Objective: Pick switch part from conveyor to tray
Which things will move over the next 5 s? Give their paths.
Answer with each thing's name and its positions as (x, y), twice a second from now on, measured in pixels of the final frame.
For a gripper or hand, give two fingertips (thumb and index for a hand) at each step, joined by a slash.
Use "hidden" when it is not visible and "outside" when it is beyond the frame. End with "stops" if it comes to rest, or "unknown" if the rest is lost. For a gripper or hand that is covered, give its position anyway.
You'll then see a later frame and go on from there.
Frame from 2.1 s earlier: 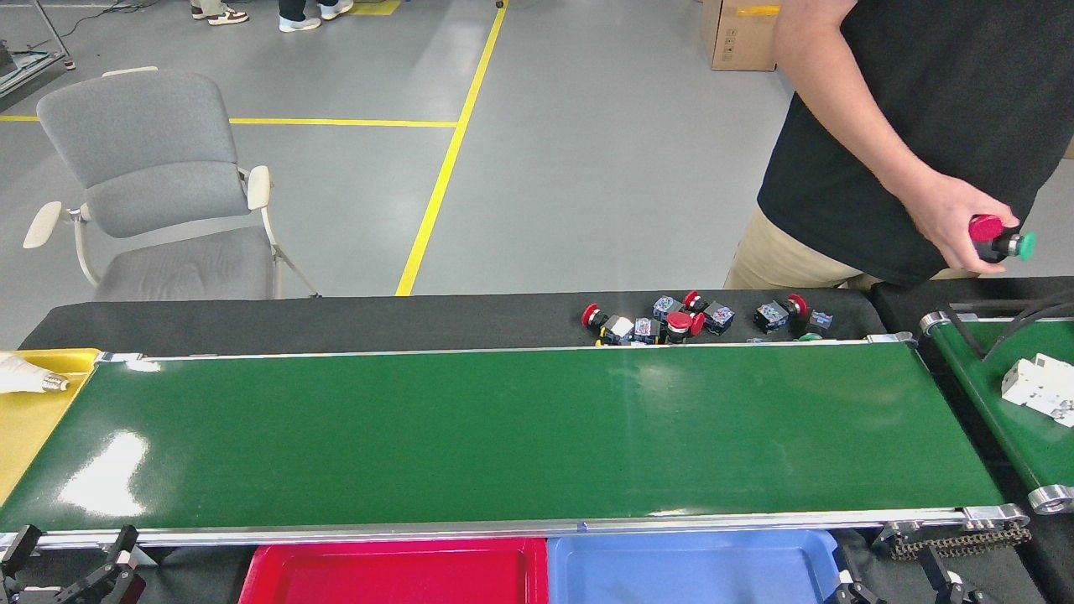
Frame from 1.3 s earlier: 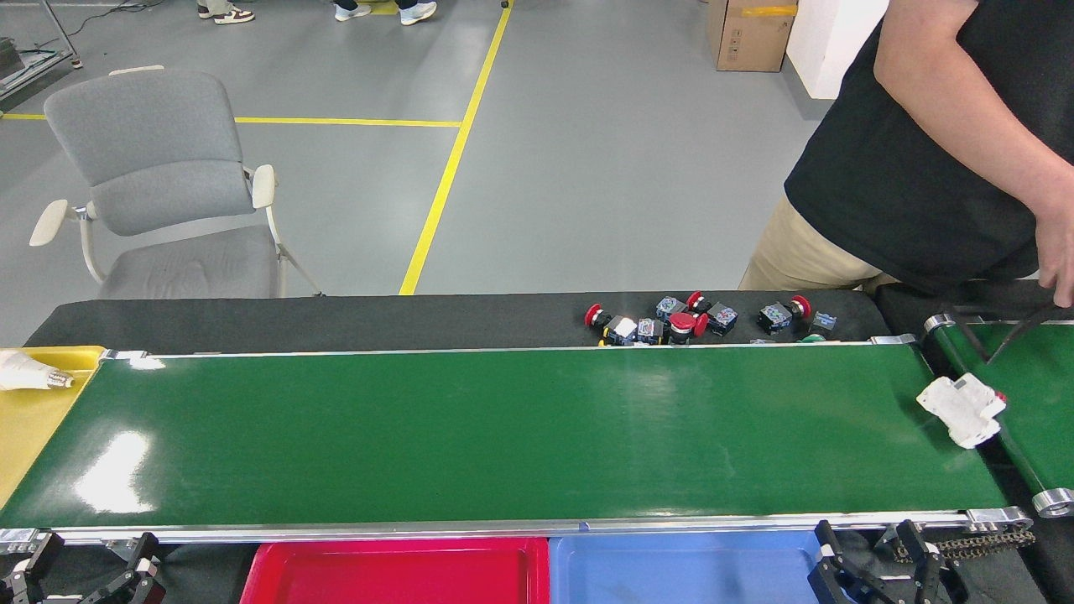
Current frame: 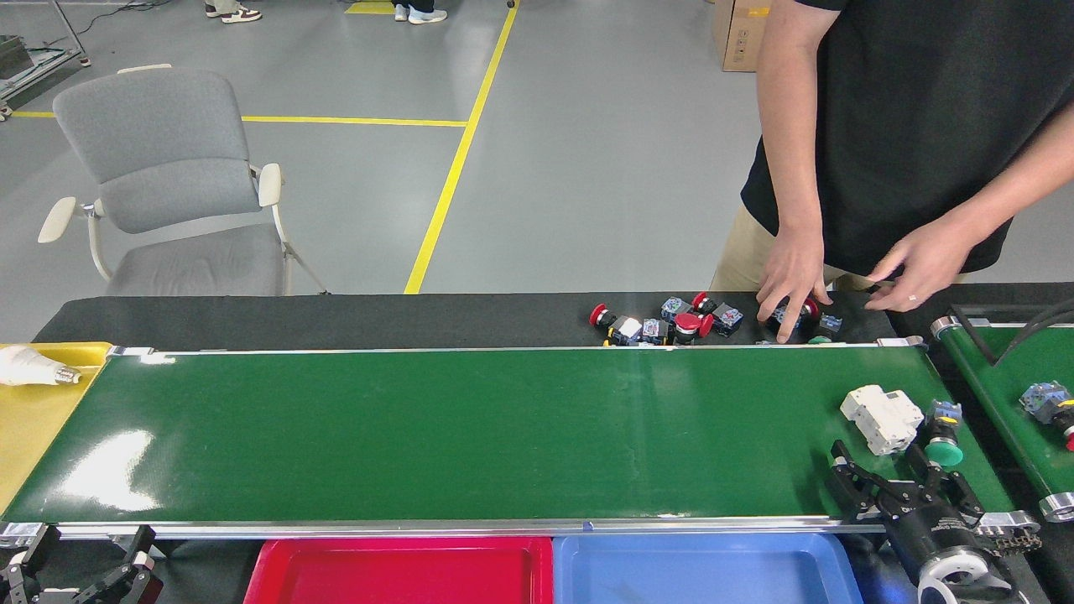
white circuit breaker: (881, 419) (839, 411) (804, 403) (793, 571) (804, 597) (795, 599) hidden hidden (821, 601) (817, 601) hidden
white breaker with red lever: hidden (1063, 399) (1042, 404) (970, 409) (951, 423) (921, 428) (891, 432) (858, 433) (825, 434) (784, 433) (747, 433)
green push-button switch: (943, 433) (912, 403) (880, 400) (835, 404) (802, 404) (764, 399) (724, 376) (701, 365) (671, 362) (634, 362) (602, 361)
red push-button switch: (1052, 413) (952, 438) (911, 439) (863, 438) (826, 439) (788, 429) (748, 394) (668, 436) (477, 579) hidden hidden
red push-button switch: (792, 314) (940, 243) hidden (1069, 386) (1046, 393) (1008, 400) (965, 409) (935, 414) (902, 413) (863, 413) (827, 411)
green push-button switch: (826, 331) (1000, 267) hidden hidden hidden hidden hidden (1028, 440) (941, 448) (898, 448) (863, 446)
red push-button switch: (718, 312) (718, 312) (721, 314) (719, 314) (812, 269) hidden hidden hidden hidden (1056, 393) (1046, 407)
red push-button switch: (686, 315) (687, 315) (689, 317) (687, 316) (733, 306) hidden hidden hidden hidden hidden (1064, 413)
red push-button switch: (616, 324) (616, 324) (619, 324) (616, 324) (619, 324) (622, 324) (629, 324) (646, 313) (693, 275) (817, 250) hidden
green push-button switch: (643, 334) (643, 334) (646, 335) (643, 336) (646, 336) (648, 336) (656, 336) (661, 336) (671, 337) stops
red push-button switch: (685, 331) (685, 331) (688, 331) (685, 331) (689, 332) (693, 333) (700, 334) stops
hand on the left: (829, 302)/(784, 341) (959, 237)/(952, 287) (1063, 297)/(1055, 328) (758, 273)/(736, 296) (751, 290)/(727, 304) (1059, 252)/(1051, 278) (924, 258)/(908, 283) (700, 272)/(666, 287) (713, 272)/(684, 279) (834, 237)/(802, 257) outside
hand on the right: (871, 279)/(868, 307) (993, 240)/(1024, 272) outside (795, 272)/(784, 299) (820, 249)/(815, 285) outside outside (829, 293)/(812, 328) (818, 318)/(803, 350) (893, 270)/(898, 305) outside
robot's left gripper: (60, 534)/(148, 535) (70, 524)/(156, 525) (70, 525)/(157, 526) (75, 530)/(160, 533) (91, 530)/(174, 537) stops
robot's right gripper: (913, 448)/(844, 444) (855, 403)/(830, 402) (802, 407)/(798, 407) (836, 547)/(783, 580) (880, 499)/(805, 497) (810, 440)/(739, 438) (750, 393)/(729, 392) (695, 400)/(694, 401) (505, 522)/(453, 588) (699, 502)/(631, 526) (831, 507)/(754, 508)

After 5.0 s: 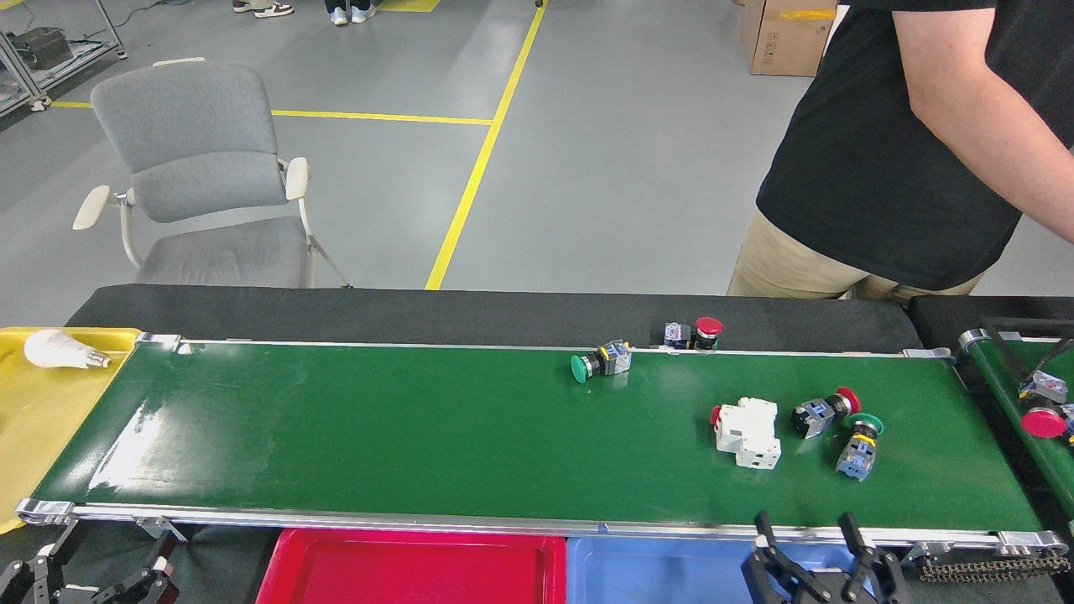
white circuit breaker: hidden hidden (820, 601) (817, 599) (817, 601) hidden hidden hidden (819, 601) hidden (782, 599)
white breaker with red lever: (745, 433) (708, 431) (671, 433) (667, 576) (684, 592) (684, 591) (689, 591) (690, 591) (684, 591) (673, 587) (670, 586)
green push-button switch: (601, 361) (568, 361) (535, 359) (491, 359) (456, 359) (422, 359) (392, 357) (362, 355) (321, 357) (271, 363) (234, 366)
red push-button switch: (826, 411) (789, 409) (753, 409) (704, 406) (666, 407) (629, 406) (595, 404) (560, 404) (517, 403) (467, 404) (427, 406)
green push-button switch: (861, 446) (823, 446) (783, 446) (734, 441) (694, 441) (656, 440) (620, 440) (583, 438) (538, 437) (485, 438) (446, 438)
red push-button switch: (1045, 408) (987, 467) (911, 473) (860, 466) (818, 466) (778, 465) (745, 465) (650, 489) (555, 518) hidden hidden
red push-button switch: (1064, 413) (974, 408) (941, 411) (892, 404) (854, 404) (818, 404) (785, 404) (750, 404) (706, 401) (655, 398) (616, 398)
red push-button switch: hidden hidden (1058, 399) (1006, 402) (978, 426) (941, 434) (907, 436) (871, 435) (825, 431) (770, 424) (731, 423)
green push-button switch: (673, 337) (675, 337) (700, 331) (869, 279) (1049, 428) (1001, 435) (964, 442) (927, 442) (880, 437) (822, 429) (783, 426)
green push-button switch: hidden hidden hidden hidden hidden hidden hidden hidden (1027, 408) (946, 430) (875, 438)
red push-button switch: (706, 334) (709, 334) (739, 331) (973, 273) hidden hidden hidden hidden hidden (1009, 374) (935, 375)
yellow push-button switch: hidden hidden hidden hidden hidden hidden (788, 307) (943, 253) hidden hidden hidden
hand on the left: outside (781, 274)/(752, 291) (718, 330)/(694, 340) (874, 258)/(839, 282) outside (734, 307)/(708, 318) (794, 290)/(772, 307) (883, 253)/(867, 280) (802, 286)/(783, 304) (760, 286)/(742, 297) (759, 294)/(740, 302)
hand on the right: outside (995, 267)/(1005, 284) (739, 302)/(723, 335) (968, 257)/(992, 277) outside (965, 257)/(969, 274) (913, 252)/(914, 275) (928, 240)/(933, 275) outside (1015, 303)/(1040, 309) (1007, 300)/(1032, 307)
robot's left gripper: (87, 528)/(169, 538) (87, 529)/(169, 538) (87, 528)/(169, 538) (87, 528)/(170, 538) (87, 527)/(170, 537) (108, 525)/(188, 538) (122, 520)/(201, 534) (245, 477)/(312, 510) (404, 424)/(461, 466) (400, 432)/(457, 469) (415, 434)/(447, 452)
robot's right gripper: (824, 503)/(747, 505) (746, 432)/(675, 435) (668, 419)/(664, 420) (704, 545)/(634, 582) (777, 540)/(699, 550) (820, 511)/(742, 515) (766, 457)/(744, 458) (666, 469)/(664, 470) (508, 522)/(470, 598) (782, 532)/(719, 562) (863, 495)/(785, 494)

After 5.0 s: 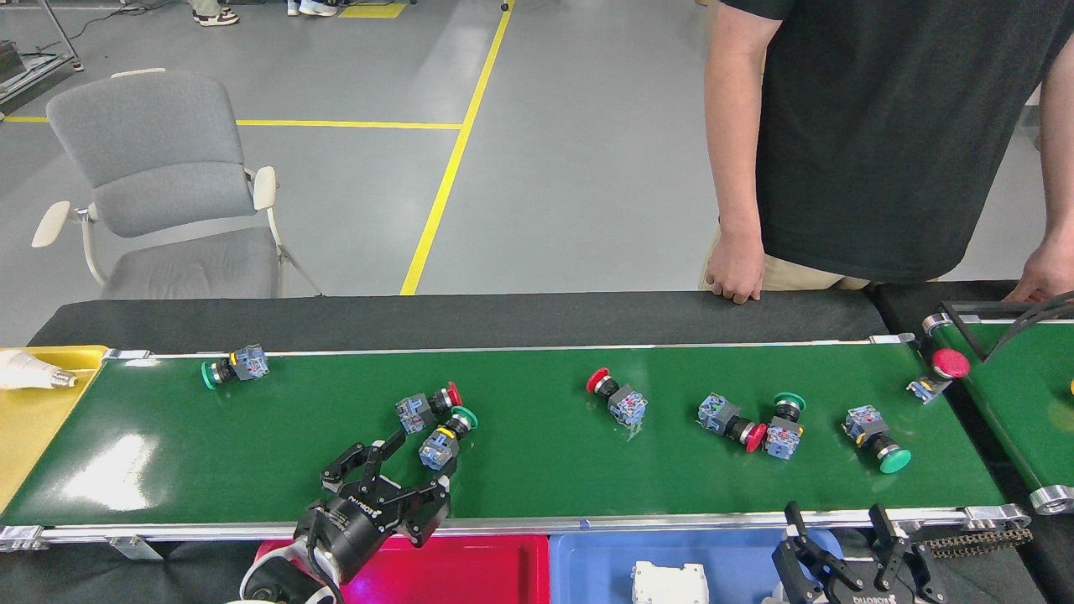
white circuit breaker: (782, 599) hidden hidden hidden (822, 601) (795, 594) (771, 592) (803, 597) hidden hidden hidden
white breaker with red lever: (670, 586) (674, 586) (697, 591) (695, 590) (693, 589) (663, 585) (650, 581) (672, 586) (704, 593) stops
green push-button switch: (235, 366) (209, 365) (218, 343) (185, 343) (146, 345) (68, 379) (36, 402) (82, 377) (145, 346) (146, 346) (132, 352)
red push-button switch: (428, 406) (398, 405) (394, 395) (357, 392) (318, 391) (239, 409) (194, 417) (254, 415) (380, 534) (379, 542) (371, 546)
green push-button switch: (446, 438) (430, 439) (424, 533) (419, 591) (417, 592) (396, 597) (384, 599) (404, 593) (436, 591) stops
red push-button switch: (618, 398) (586, 396) (580, 398) (542, 396) (502, 394) (426, 401) (373, 407) (368, 398) (375, 383) (340, 382) (295, 385)
red push-button switch: (732, 423) (700, 423) (686, 424) (639, 412) (598, 410) (523, 411) (470, 414) (462, 410) (464, 402) (428, 400) (383, 401)
green push-button switch: (784, 426) (754, 429) (747, 440) (728, 438) hidden hidden hidden hidden hidden hidden hidden
green push-button switch: (876, 438) (845, 442) (839, 460) (797, 457) (753, 454) (675, 442) (620, 438) (610, 444) (600, 437) (532, 470) (471, 552)
red push-button switch: (938, 376) (870, 360) (875, 379) (837, 376) (796, 372) (717, 359) (663, 356) (661, 363) (669, 369) (633, 367) (589, 365)
yellow push-button switch: hidden (1054, 391) (1037, 425) (976, 425) (928, 415) (841, 393) (784, 385) (783, 399) (790, 414) (753, 412) (705, 407)
hand on the left: (759, 294)/(740, 302) (766, 296)/(747, 304) (810, 308)/(789, 314) (808, 308)/(788, 315) (803, 306)/(783, 312) (756, 294)/(738, 302) (732, 289)/(714, 297) (767, 297)/(749, 306) (819, 312)/(799, 319) (820, 312)/(800, 319) (808, 309)/(788, 316)
hand on the right: (1007, 300)/(1032, 307) (1007, 304)/(1032, 310) outside outside (1061, 324)/(1072, 329) (999, 297)/(1021, 305) (966, 283)/(989, 293) (1015, 303)/(1036, 312) outside outside outside
robot's left gripper: (414, 435)/(448, 454) (446, 440)/(447, 441) (383, 515)/(434, 567) (181, 501)/(254, 516) (234, 408)/(295, 424) (211, 409)/(271, 414) (197, 416)/(211, 414) (263, 409)/(267, 410) (348, 499)/(400, 547) (165, 513)/(236, 522) (197, 425)/(268, 438)
robot's right gripper: (868, 499)/(789, 497) (805, 447)/(732, 450) (763, 436)/(718, 438) (712, 422)/(697, 425) (471, 524)/(427, 601) (592, 466)/(533, 515) (804, 515)/(729, 521) (666, 452)/(601, 477) (594, 424)/(588, 427) (536, 448)/(493, 491) (511, 464)/(462, 530)

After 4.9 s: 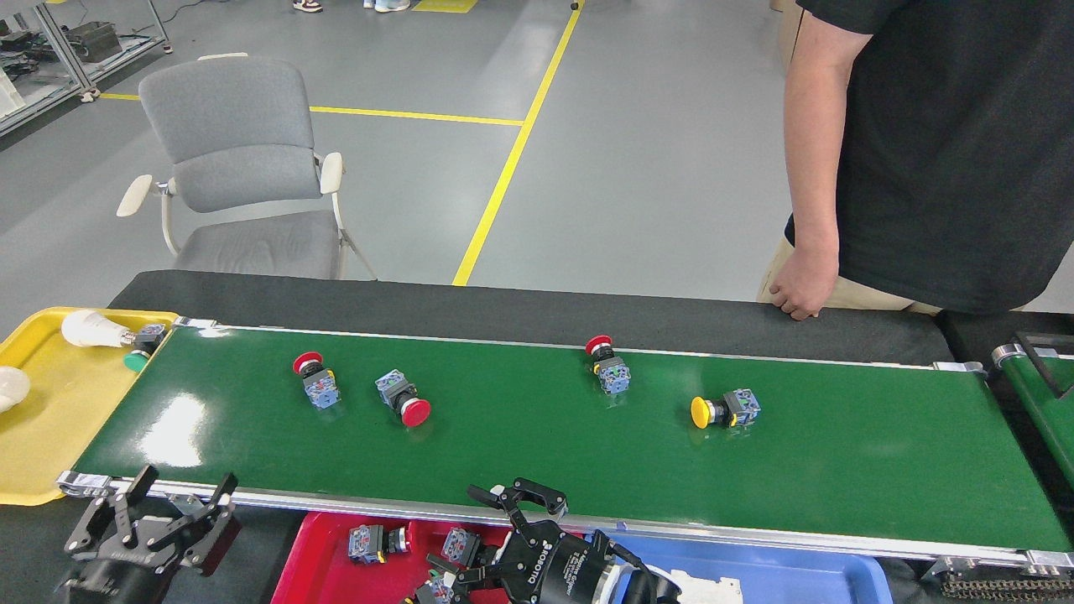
white circuit breaker: hidden (792, 597) (770, 592) (754, 589) (762, 591) (768, 592) (762, 591) (757, 589) (755, 589) (750, 589) (759, 590)
white breaker with red lever: (705, 592) (678, 588) (651, 582) (636, 578) (644, 580) (650, 582) (646, 581) (641, 579) (638, 579) (633, 577) (641, 580)
green push-button switch: (146, 346) (95, 369) (37, 402) (7, 418) (14, 414) (21, 411) (14, 416) (7, 419) (5, 419) (2, 419) (11, 418)
red push-button switch: (379, 542) (351, 557) (319, 574) (302, 584) (309, 582) (316, 579) (311, 581) (305, 584) (302, 586) (297, 587) (307, 583)
green push-button switch: (436, 591) (406, 597) (375, 601) (358, 602) (364, 602) (368, 602) (364, 602) (359, 602) (356, 602) hidden (362, 602)
red push-button switch: (316, 381) (242, 396) (163, 417) (112, 437) hidden hidden hidden hidden hidden hidden hidden
red push-button switch: (403, 398) (331, 410) (255, 428) (195, 441) (224, 451) (229, 459) (182, 466) (133, 475) (85, 478) (65, 473) (180, 520)
green push-button switch: hidden (420, 596) (397, 600) (384, 602) (393, 602) (406, 601) (408, 602) (403, 602) (399, 602) (395, 602) (405, 601)
green push-button switch: (477, 550) (456, 556) (428, 565) (411, 571) (419, 571) (425, 570) (420, 572) (414, 573) (411, 574) (408, 575) (417, 571)
red push-button switch: (607, 366) (540, 364) (469, 368) (409, 375) (385, 376) (357, 378) (315, 383) (269, 388) (230, 393) (188, 399) (161, 396)
yellow push-button switch: (725, 409) (653, 400) (583, 398) (521, 401) (497, 403) (468, 406) (426, 411) (378, 416) (339, 421) (294, 427) (264, 426)
hand on the left: (819, 312)/(799, 319) (779, 300)/(760, 308) (734, 290)/(716, 299) (704, 286)/(686, 294) (717, 287)/(699, 296) (727, 290)/(709, 298) (721, 288)/(704, 296) (713, 287)/(696, 294) (708, 285)/(691, 294) (702, 285)/(685, 294) (715, 287)/(698, 295)
hand on the right: outside (1024, 307)/(1044, 315) (969, 286)/(992, 294) (929, 272)/(953, 282) (946, 277)/(969, 286) (958, 282)/(981, 290) (950, 280)/(973, 288) (940, 276)/(963, 285) (933, 273)/(956, 282) (924, 272)/(947, 280) (941, 278)/(964, 286)
robot's left gripper: (168, 464)/(240, 474) (211, 423)/(277, 428) (143, 430)/(209, 421) (103, 446)/(107, 444) (262, 554)/(288, 570) (228, 595)/outside (70, 597)/(160, 591) (95, 517)/(175, 504) (41, 487)/(120, 464) (61, 471)/(74, 467) (177, 506)/(183, 506)
robot's right gripper: (480, 486)/(436, 559) (796, 487)/(722, 496) (871, 499)/(792, 497) (824, 497)/(750, 505) (826, 503)/(752, 511) (827, 506)/(753, 513) (825, 502)/(751, 510) (811, 503)/(738, 512) (810, 503)/(737, 512) (808, 504)/(736, 514) (813, 495)/(739, 505)

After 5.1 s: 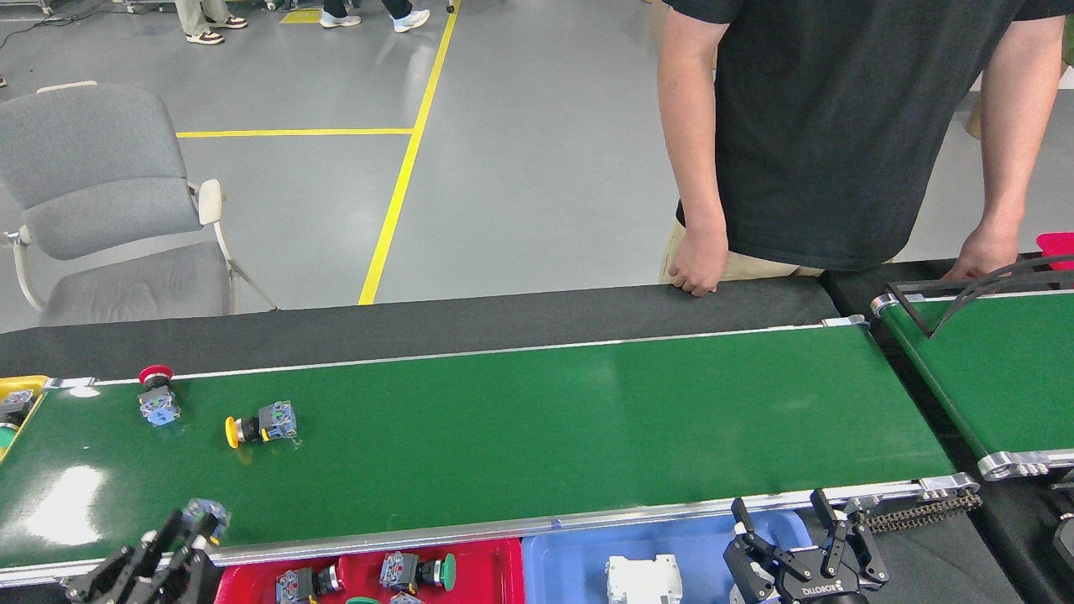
white circuit breaker: (760, 591) (767, 592) (778, 595) (773, 593) (741, 583) (729, 578) (717, 570) (717, 570) (726, 572) (769, 588) (795, 599)
white breaker with red lever: (643, 581) (650, 582) (661, 585) (654, 584) (623, 577) (611, 573) (599, 570) (601, 570) (611, 571) (652, 580) (683, 589)
green push-button switch: (12, 418) (21, 411) (45, 397) (49, 394) hidden hidden hidden hidden hidden (16, 417) (81, 386)
red push-button switch: (309, 582) (314, 578) (328, 567) (322, 571) (283, 594) (271, 599) (262, 602) (262, 602) (273, 597) (320, 570) (354, 552)
green push-button switch: (362, 602) (368, 602) (379, 599) (381, 599) hidden hidden hidden hidden hidden (373, 600) (403, 592)
red push-button switch: (196, 527) (289, 602) (300, 599) (302, 599) hidden hidden hidden hidden hidden (295, 600) (327, 592)
green push-button switch: (406, 601) (411, 601) (421, 598) (423, 597) hidden hidden hidden hidden hidden (415, 599) (441, 594)
green push-button switch: (418, 570) (423, 570) (436, 566) (429, 568) (395, 582) (385, 586) (374, 587) (376, 587) (385, 583) (427, 566) (460, 557)
red push-button switch: (158, 396) (129, 392) (115, 383) (92, 383) hidden hidden hidden hidden hidden (13, 401) (87, 362)
yellow push-button switch: (260, 426) (229, 424) (208, 417) (164, 425) (68, 464) (17, 478) (5, 458) (2, 450) hidden (24, 412) (82, 386)
hand on the left: (717, 287)/(700, 295) (726, 290)/(707, 299) (744, 293)/(725, 302) (734, 292)/(716, 300) (682, 283)/(666, 291) (664, 280)/(649, 288) (644, 280)/(629, 287) (645, 280)/(630, 287) (653, 282)/(638, 290) (634, 295)/(617, 299) (134, 324)/(89, 320)
hand on the right: (943, 279)/(967, 287) (956, 282)/(979, 291) (981, 290)/(1004, 299) (969, 287)/(992, 295) (903, 264)/(926, 272) (878, 258)/(900, 266) (854, 250)/(876, 258) (853, 250)/(875, 259) (869, 255)/(892, 263) (928, 276)/(954, 279) (777, 226)/(799, 230)
robot's left gripper: (196, 522)/(203, 522) (238, 593)/outside (54, 555)/(144, 550) (98, 505)/(176, 499) (34, 517)/(116, 499) outside/(64, 472) outside/(37, 462) (0, 472)/(23, 465) (27, 462)/(36, 459) (188, 373)/(223, 376) (114, 454)/(195, 461)
robot's right gripper: (815, 493)/(741, 502) (836, 485)/(759, 494) (840, 486)/(763, 496) (843, 486)/(765, 495) (836, 485)/(760, 496) (804, 487)/(730, 502) (781, 480)/(709, 499) (772, 470)/(701, 490) (770, 458)/(699, 478) (811, 458)/(735, 468) (832, 500)/(753, 504)

